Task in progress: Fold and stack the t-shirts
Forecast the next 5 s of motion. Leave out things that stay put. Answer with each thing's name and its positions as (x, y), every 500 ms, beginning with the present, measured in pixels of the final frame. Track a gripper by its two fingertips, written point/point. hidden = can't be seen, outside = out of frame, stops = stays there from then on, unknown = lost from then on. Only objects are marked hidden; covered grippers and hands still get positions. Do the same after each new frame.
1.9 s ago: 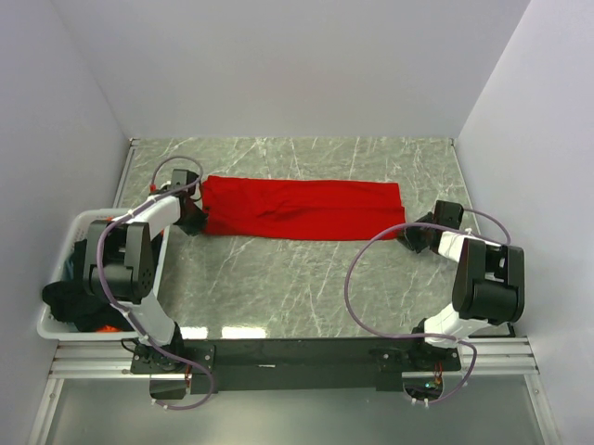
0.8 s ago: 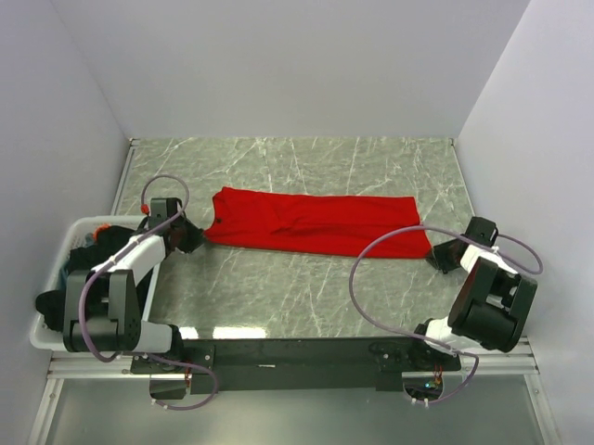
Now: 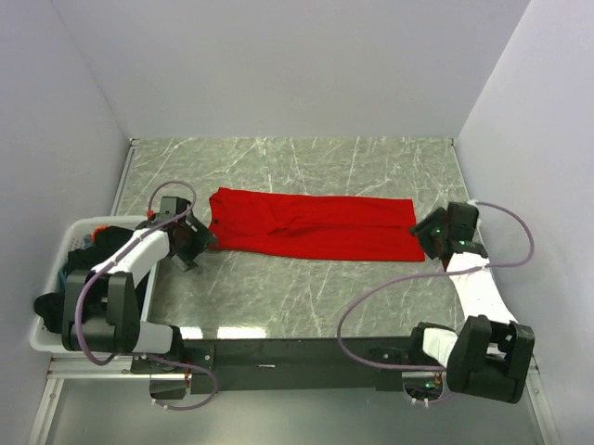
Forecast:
red t-shirt: (315, 226) (315, 226) (315, 226) (315, 226) (314, 227) (313, 227) (310, 229) (306, 231) (305, 230) (298, 238) (297, 242)
robot's left gripper: (197, 264)/(214, 245) (207, 242)/(226, 230) (220, 246)/(231, 241) (220, 251)/(228, 246) (218, 252)/(226, 247) (217, 254)/(226, 249) (209, 263)/(227, 252) (209, 242)/(229, 229) (221, 240)/(237, 232) (217, 215)/(238, 208) (212, 195)/(234, 185)
robot's right gripper: (410, 230)/(419, 242) (325, 205)/(340, 204) (264, 223)/(276, 214) (264, 228)/(272, 220) (271, 228)/(271, 228) (293, 211)/(295, 210) (314, 197)/(324, 195) (355, 238)/(366, 238) (356, 254)/(366, 254) (336, 291)/(347, 289) (331, 277)/(340, 275)

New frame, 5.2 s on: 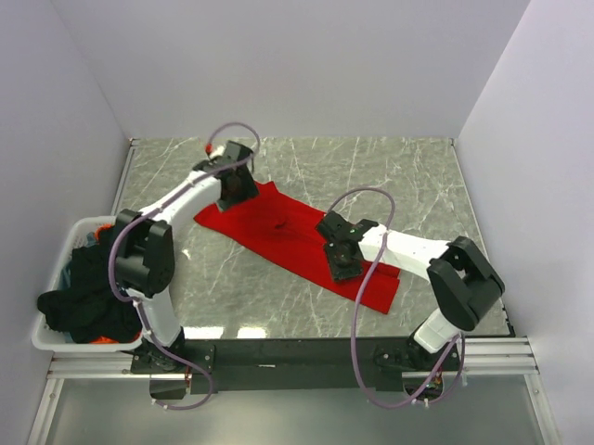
red t-shirt: (298, 243) (298, 247) (277, 251) (273, 244) (272, 244) (271, 245) (271, 245) (271, 245) (271, 245) (271, 246) (274, 252)
robot's left gripper: (231, 207)/(251, 198) (244, 227)/(263, 220) (238, 195)/(264, 193) (241, 183)/(267, 179) (219, 154)/(249, 142) (211, 235)/(241, 223) (216, 302)/(245, 288) (229, 327)/(253, 317) (238, 336)/(259, 328) (249, 338)/(251, 338) (252, 342)/(252, 342)
robot's right gripper: (337, 281)/(346, 279) (327, 295)/(335, 292) (253, 310)/(260, 306) (280, 301)/(288, 295) (290, 318)/(293, 316) (287, 330)/(292, 326) (326, 298)/(338, 296) (321, 313)/(332, 312) (319, 318)/(326, 318) (324, 319)/(324, 319) (336, 323)/(336, 323)

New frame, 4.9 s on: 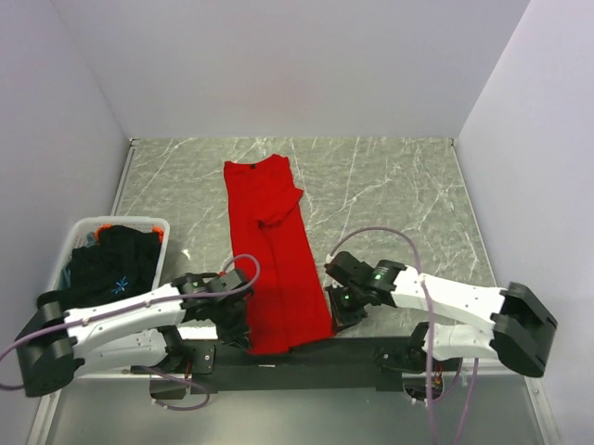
red t-shirt: (275, 259) (271, 234) (269, 222) (268, 220) (268, 220) (268, 220) (266, 228) (265, 233) (265, 234) (265, 234) (258, 224)
robot's left gripper: (251, 348)/(251, 348) (243, 272)/(243, 272) (232, 235)/(232, 235) (229, 237)/(237, 233) (235, 234)/(248, 227) (261, 272)/(262, 271) (261, 281)/(261, 280) (243, 281)/(256, 273) (235, 267)/(258, 250) (235, 259)/(254, 240) (226, 223)/(239, 200)
robot's right gripper: (334, 330)/(334, 330) (320, 261)/(320, 261) (312, 221)/(312, 221) (309, 222)/(310, 222) (298, 216)/(301, 215) (285, 240)/(285, 240) (274, 195)/(275, 195) (293, 220)/(297, 220) (282, 269)/(284, 268) (278, 272)/(280, 272) (279, 273)/(281, 272)

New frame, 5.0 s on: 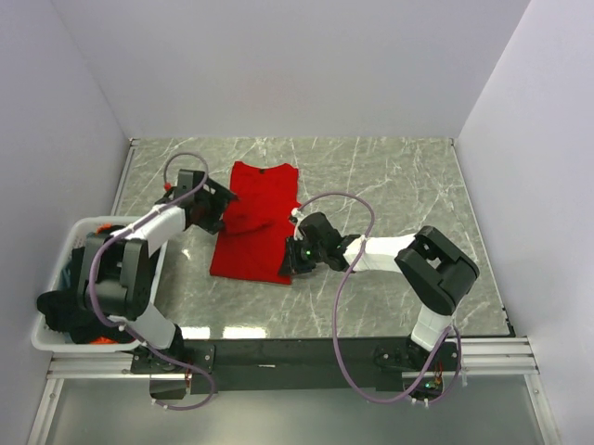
robot's left gripper: (226, 223)/(239, 200) (219, 222)/(233, 199) (218, 226)/(236, 205) (236, 243)/(253, 224) (239, 229)/(256, 211) (243, 189)/(264, 175) (219, 227)/(237, 216) (226, 266)/(241, 256) (237, 275)/(253, 262) (237, 293)/(242, 287) (230, 302)/(234, 296)
robot's right gripper: (279, 273)/(281, 272) (281, 275)/(283, 275) (282, 273)/(284, 272) (276, 278)/(277, 277) (272, 277)/(274, 277) (274, 278)/(275, 278) (267, 267)/(271, 267) (281, 272)/(284, 273) (296, 275)/(299, 276) (257, 291)/(259, 292) (265, 281)/(267, 281)

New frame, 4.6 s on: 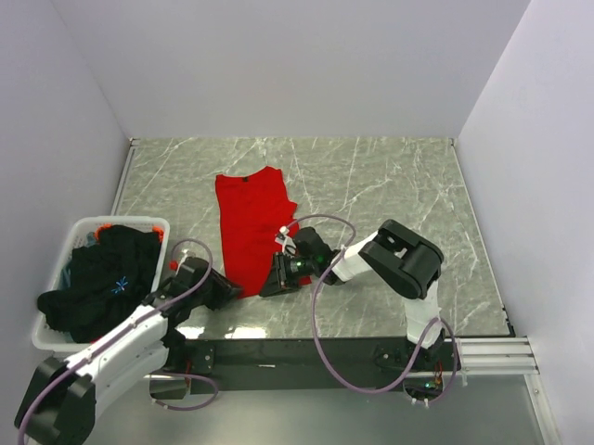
red t-shirt: (261, 235) (261, 235) (261, 235) (261, 235) (261, 235) (261, 235) (261, 235) (261, 235) (265, 239) (286, 295) (288, 278)
robot's left gripper: (237, 294)/(241, 289) (230, 302)/(234, 296) (217, 301)/(234, 282) (215, 308)/(237, 292) (221, 303)/(238, 291) (221, 303)/(239, 292) (221, 303)/(238, 294) (227, 301)/(234, 298) (236, 300)/(236, 300) (250, 362)/(250, 362) (253, 316)/(253, 316)
robot's right gripper: (260, 293)/(262, 293) (271, 277)/(273, 277) (289, 273)/(295, 274) (311, 279)/(322, 279) (302, 280)/(313, 279) (303, 282)/(312, 281) (305, 283)/(305, 283) (305, 283)/(305, 283) (307, 287)/(307, 287) (341, 338)/(341, 338) (347, 296)/(347, 296)

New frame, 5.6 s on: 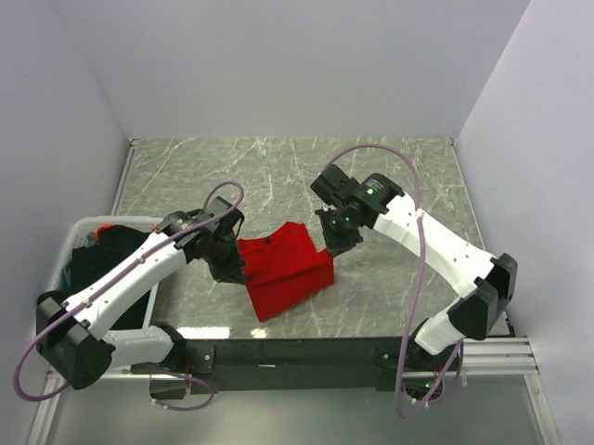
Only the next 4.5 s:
red t-shirt: (286, 273) (284, 268) (283, 263) (282, 261) (282, 260) (282, 260) (280, 256) (276, 251) stops
robot's left gripper: (245, 281)/(245, 281) (241, 262)/(241, 262) (238, 251)/(238, 251) (237, 247)/(237, 247) (222, 247)/(244, 237) (240, 237)/(251, 231) (247, 230)/(253, 225) (240, 219)/(254, 210) (252, 272)/(255, 269) (236, 269)/(245, 262)
robot's right gripper: (332, 254)/(332, 254) (322, 234)/(322, 234) (314, 225)/(314, 225) (310, 222)/(310, 222) (310, 218)/(318, 217) (285, 225)/(290, 225) (290, 218)/(293, 220) (297, 210)/(299, 211) (303, 251)/(305, 253) (292, 243)/(294, 243)

